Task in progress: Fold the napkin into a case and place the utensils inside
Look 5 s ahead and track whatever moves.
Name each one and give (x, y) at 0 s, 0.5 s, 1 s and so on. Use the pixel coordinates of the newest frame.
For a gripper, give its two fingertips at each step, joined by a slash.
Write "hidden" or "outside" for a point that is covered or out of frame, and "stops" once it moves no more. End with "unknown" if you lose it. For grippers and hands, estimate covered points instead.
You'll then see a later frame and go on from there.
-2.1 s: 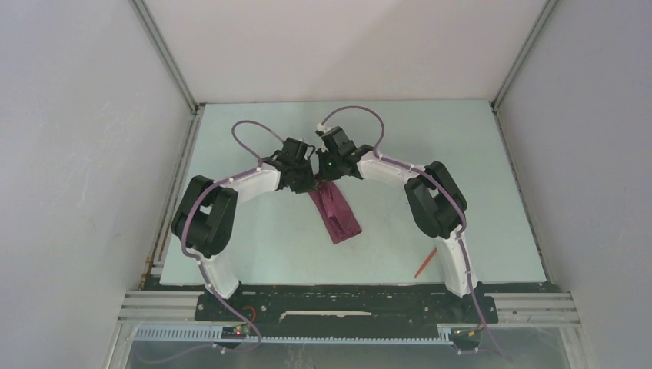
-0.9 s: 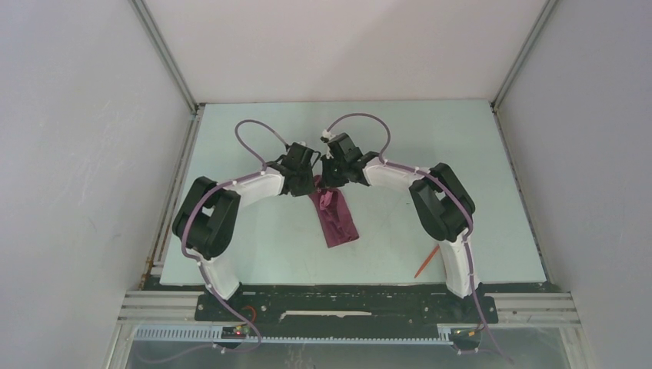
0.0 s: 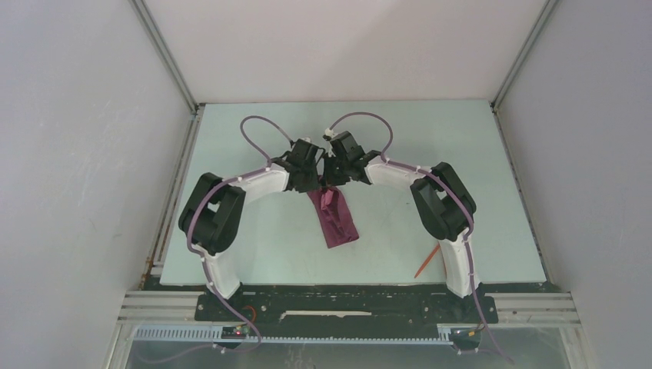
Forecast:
robot's left gripper: (313, 188)/(317, 187) (315, 189)/(315, 189) (312, 188)/(312, 188) (312, 192)/(316, 191) (312, 192)/(317, 192) (314, 192)/(317, 192) (314, 193)/(318, 193) (314, 193)/(314, 193) (310, 192)/(310, 192) (307, 195)/(307, 195) (303, 192)/(303, 192)
robot's right gripper: (323, 184)/(323, 184) (322, 184)/(322, 184) (319, 192)/(319, 192) (323, 189)/(323, 189) (322, 184)/(322, 184) (322, 184)/(322, 184) (323, 184)/(323, 184) (322, 185)/(322, 185) (314, 190)/(314, 190) (312, 199)/(312, 199) (301, 196)/(301, 196)

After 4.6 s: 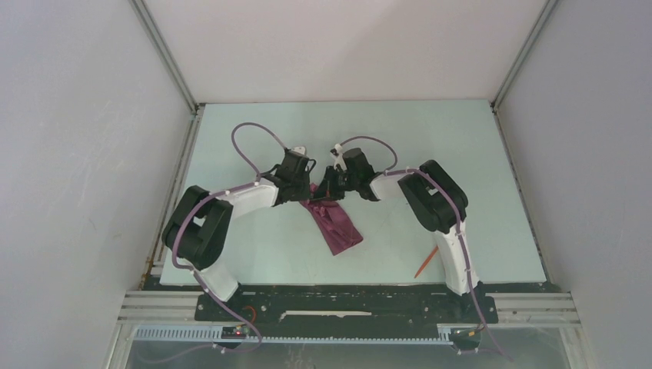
maroon napkin: (332, 221) (331, 219) (330, 217) (329, 216) (330, 216) (324, 216) (321, 213) (319, 212) (322, 214) (325, 215) (327, 217)
robot's left gripper: (307, 194)/(307, 194) (303, 191)/(303, 191) (300, 196)/(300, 196) (298, 199)/(300, 198) (299, 201)/(299, 200) (298, 197)/(298, 197) (293, 192)/(293, 192) (295, 189)/(295, 189) (294, 191)/(294, 191) (297, 195)/(297, 195) (296, 208)/(296, 208)
robot's right gripper: (311, 199)/(311, 199) (299, 196)/(299, 196) (303, 196)/(308, 198) (305, 197)/(306, 197) (305, 197)/(306, 198) (297, 199)/(298, 200) (290, 194)/(296, 197) (290, 193)/(296, 196) (291, 194)/(297, 196) (295, 198)/(301, 199) (299, 205)/(301, 205)

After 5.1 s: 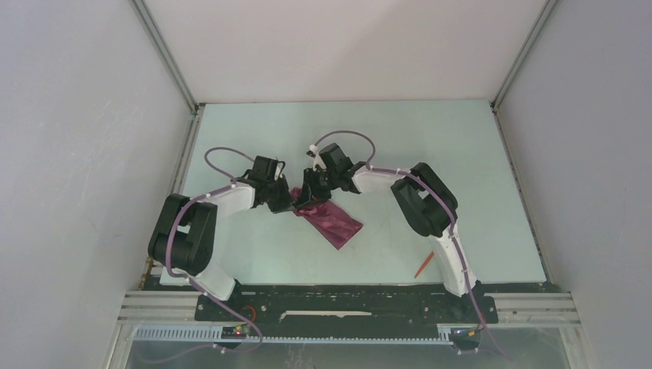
robot's right gripper: (297, 205)/(301, 205) (298, 192)/(300, 193) (291, 205)/(291, 205) (298, 199)/(303, 199) (296, 198)/(302, 195) (299, 203)/(306, 199) (298, 202)/(299, 201) (300, 202)/(300, 202) (296, 199)/(296, 199) (292, 204)/(292, 204) (289, 203)/(290, 204)

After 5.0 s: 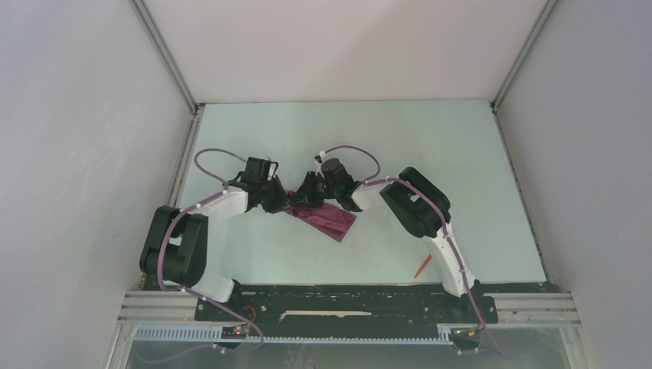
robot's left gripper: (289, 207)/(292, 205) (281, 199)/(282, 198) (276, 205)/(280, 203) (274, 210)/(279, 206) (275, 208)/(280, 205) (273, 205)/(277, 202) (275, 207)/(276, 207) (274, 209)/(275, 208) (273, 206)/(274, 205) (279, 208)/(280, 208) (281, 208)/(282, 207)
robot's right gripper: (289, 203)/(290, 204) (288, 204)/(292, 206) (286, 202)/(293, 206) (282, 202)/(290, 206) (283, 202)/(293, 204) (285, 201)/(292, 203) (280, 204)/(287, 206) (271, 205)/(280, 208) (276, 201)/(285, 205) (284, 196)/(293, 200) (282, 211)/(291, 214)

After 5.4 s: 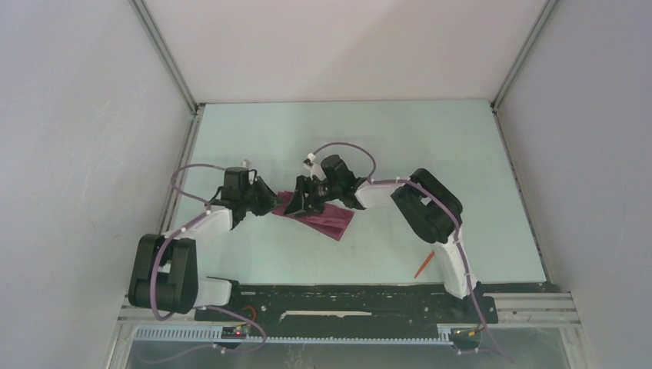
robot's left gripper: (280, 203)/(283, 201) (285, 204)/(286, 203) (284, 205)/(286, 203) (287, 206)/(291, 203) (309, 234)/(309, 234) (313, 231)/(313, 231) (313, 230)/(313, 230) (313, 231)/(313, 231) (311, 233)/(311, 233) (290, 210)/(290, 210) (299, 211)/(299, 211)
robot's right gripper: (285, 213)/(295, 215) (319, 214)/(328, 205) (326, 218)/(331, 210) (326, 220)/(331, 211) (324, 220)/(328, 212) (325, 216)/(325, 216) (322, 223)/(322, 223) (317, 227)/(317, 227) (316, 230)/(316, 230) stops

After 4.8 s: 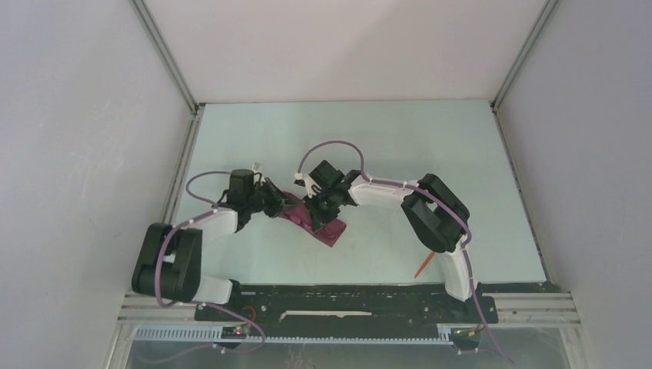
maroon napkin: (311, 217) (312, 217) (310, 217) (308, 217) (308, 218) (311, 228) (321, 236) (334, 225) (335, 226) (333, 221) (330, 215)
robot's left gripper: (298, 202)/(298, 202) (299, 212)/(299, 212) (297, 212)/(297, 212) (297, 211)/(297, 211) (293, 212)/(293, 212) (263, 172)/(270, 168) (262, 182)/(269, 178) (291, 193)/(298, 189) (320, 196)/(323, 194) (320, 193)/(323, 191) (314, 168)/(322, 162)
robot's right gripper: (314, 230)/(316, 229) (309, 234)/(319, 220) (308, 233)/(315, 217) (307, 233)/(315, 221) (311, 222)/(311, 222) (314, 236)/(314, 236) (326, 234)/(326, 234) (347, 207)/(353, 213) (330, 247)/(340, 243) (342, 263)/(354, 261) (344, 247)/(360, 248)

